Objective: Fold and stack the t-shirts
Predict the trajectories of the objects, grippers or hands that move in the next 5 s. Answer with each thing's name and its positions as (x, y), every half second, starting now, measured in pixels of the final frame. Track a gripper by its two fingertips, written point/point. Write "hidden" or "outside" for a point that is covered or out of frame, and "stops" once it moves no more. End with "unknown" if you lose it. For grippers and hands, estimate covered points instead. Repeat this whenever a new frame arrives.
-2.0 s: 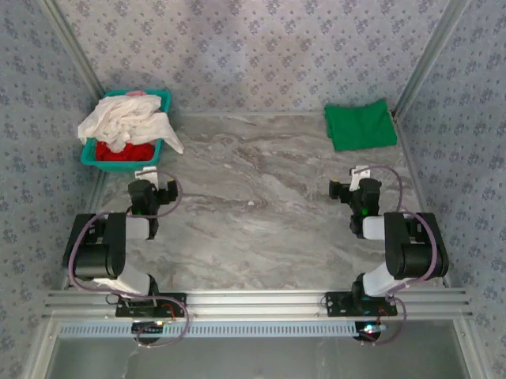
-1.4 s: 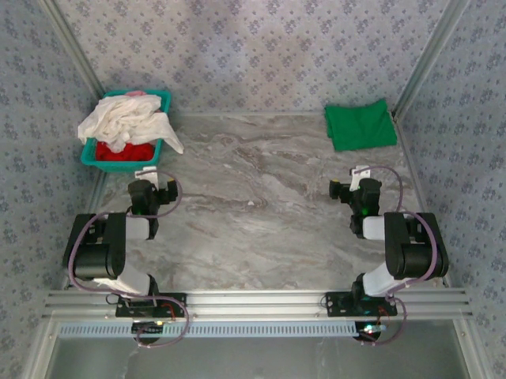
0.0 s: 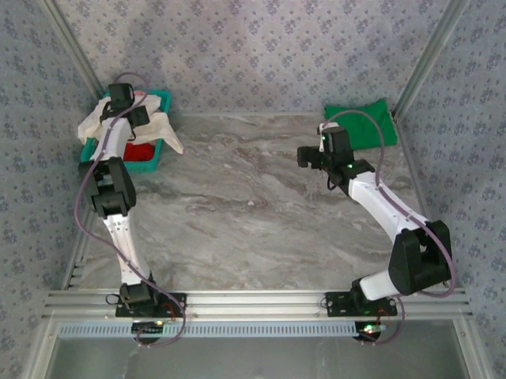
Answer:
white t-shirt: (129, 122) (129, 120) (142, 106) (249, 95) (276, 164) (278, 169) (278, 168) (278, 168) (277, 167) (270, 168) (262, 175)
robot's left gripper: (121, 121)/(140, 116) (127, 110)/(127, 110) (130, 60)/(130, 60) (208, 21)/(208, 21) (182, 118)/(206, 118) (234, 196)/(250, 204) (242, 204)/(246, 206) (225, 185)/(225, 185) (215, 188)/(215, 188) (201, 177)/(201, 177) (183, 160)/(183, 160)
robot's right gripper: (304, 152)/(333, 151) (308, 152)/(338, 151) (308, 151)/(338, 150) (320, 142)/(350, 146) (332, 154)/(362, 161) (317, 165)/(339, 171) (314, 178)/(321, 180) (323, 164)/(326, 165) (313, 180)/(325, 184) (317, 183)/(318, 183) (329, 151)/(330, 152)

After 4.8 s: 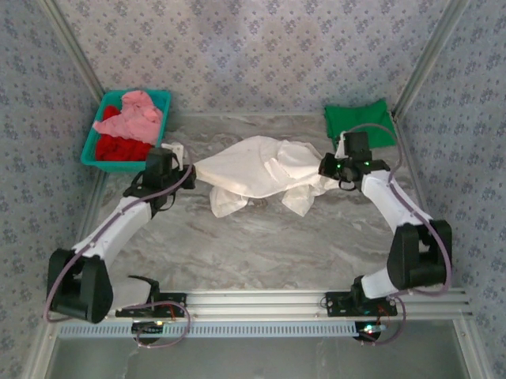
white t-shirt: (266, 170) (257, 180) (255, 177) (253, 174) (248, 186) (249, 195) (250, 194) (252, 191) (253, 189) (253, 189) (252, 185)
robot's left gripper: (192, 170)/(192, 170) (170, 144)/(170, 144) (155, 134)/(155, 134) (144, 91)/(144, 91) (149, 115)/(165, 111) (182, 158)/(194, 155) (188, 173)/(199, 170) (190, 173)/(200, 168) (187, 160)/(197, 156) (191, 175)/(199, 172) (194, 177)/(202, 173)
robot's right gripper: (322, 167)/(323, 167) (343, 136)/(343, 136) (380, 130)/(381, 130) (367, 51)/(368, 51) (300, 73)/(321, 75) (320, 116)/(335, 120) (320, 155)/(324, 156) (315, 148)/(319, 149) (315, 134)/(322, 136) (319, 148)/(320, 148) (317, 163)/(317, 163)

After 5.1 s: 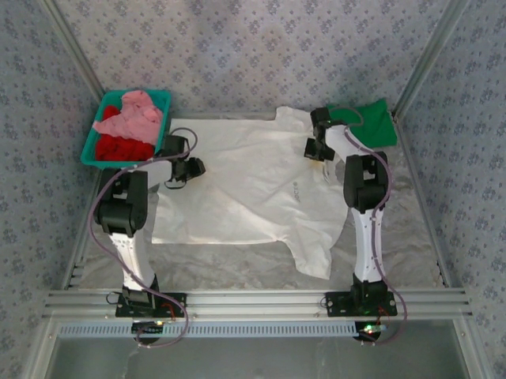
robot's left gripper: (193, 173)/(201, 170) (186, 167)/(195, 162) (160, 199)/(174, 191) (156, 235)/(168, 223) (157, 240)/(167, 232) (159, 234)/(159, 234) (156, 230)/(156, 230) (154, 228)/(154, 228) (153, 225)/(153, 225) stops
robot's right gripper: (316, 159)/(317, 159) (308, 143)/(311, 144) (310, 145)/(324, 148) (312, 180)/(328, 182) (314, 183)/(330, 184) (319, 205)/(335, 210) (326, 245)/(340, 253) (323, 258)/(333, 264) (328, 258)/(328, 258) (333, 239)/(334, 240) (344, 233)/(344, 234)

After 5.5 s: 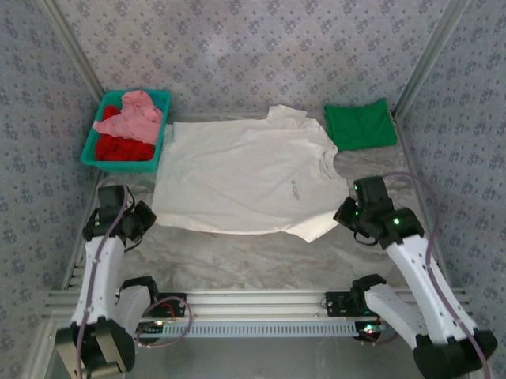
white t-shirt: (250, 175) (249, 170) (249, 166) (249, 164) (248, 163) (248, 162) (248, 162) (248, 163) stops
robot's left gripper: (151, 218)/(151, 218) (150, 198)/(150, 198) (151, 191)/(151, 191) (156, 188)/(156, 188) (157, 179)/(157, 179) (152, 178)/(162, 171) (167, 210)/(176, 204) (167, 203)/(167, 203) (164, 207)/(164, 207) (165, 212)/(165, 212) (165, 211)/(165, 211)
robot's right gripper: (342, 215)/(343, 215) (337, 184)/(337, 184) (336, 174)/(337, 175) (330, 161)/(331, 161) (322, 149)/(323, 149) (316, 142)/(326, 146) (323, 185)/(334, 190) (332, 192)/(338, 194) (341, 197)/(341, 197) (350, 195)/(352, 197) (302, 169)/(311, 174)

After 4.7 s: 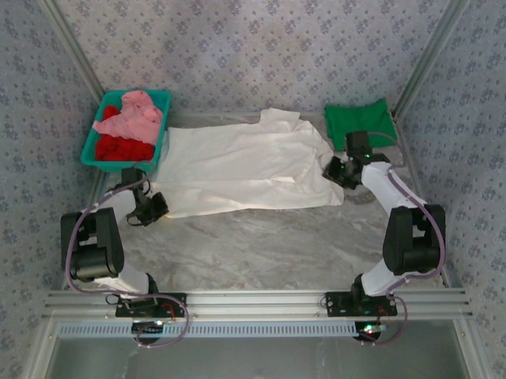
robot's left gripper: (165, 213)/(165, 213) (166, 209)/(166, 209) (167, 206)/(167, 206) stops
robot's right gripper: (327, 175)/(334, 179) (297, 172)/(305, 177) (294, 173)/(297, 174) (290, 160)/(290, 160) (288, 155)/(289, 155) (279, 153)/(286, 156) (305, 162)/(313, 167) (303, 165)/(308, 168) (304, 164)/(305, 164) (297, 153)/(297, 153) (294, 139)/(299, 143)

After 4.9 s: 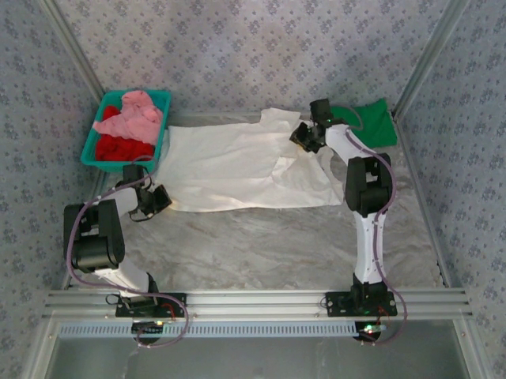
white t-shirt: (248, 166) (248, 166) (248, 165) (251, 166) (253, 167) (254, 167) (254, 167) (255, 171) (257, 178) (259, 185) (259, 186)
robot's left gripper: (169, 204)/(169, 204) (167, 205)/(167, 205) (167, 205)/(167, 205) (166, 207)/(166, 207) (168, 214)/(169, 213) (177, 192)/(184, 189) (209, 194)/(213, 193) (223, 199)/(226, 198) (222, 217)/(226, 216) (211, 172)/(215, 171) (204, 180)/(208, 179)
robot's right gripper: (293, 141)/(299, 145) (296, 159)/(297, 159) (288, 160)/(288, 160) (288, 159)/(289, 159) (307, 163)/(308, 163) (305, 156)/(313, 160) (302, 187)/(308, 189) (308, 195)/(313, 198) (316, 217)/(322, 221) (325, 171)/(332, 175) (317, 172)/(322, 175)

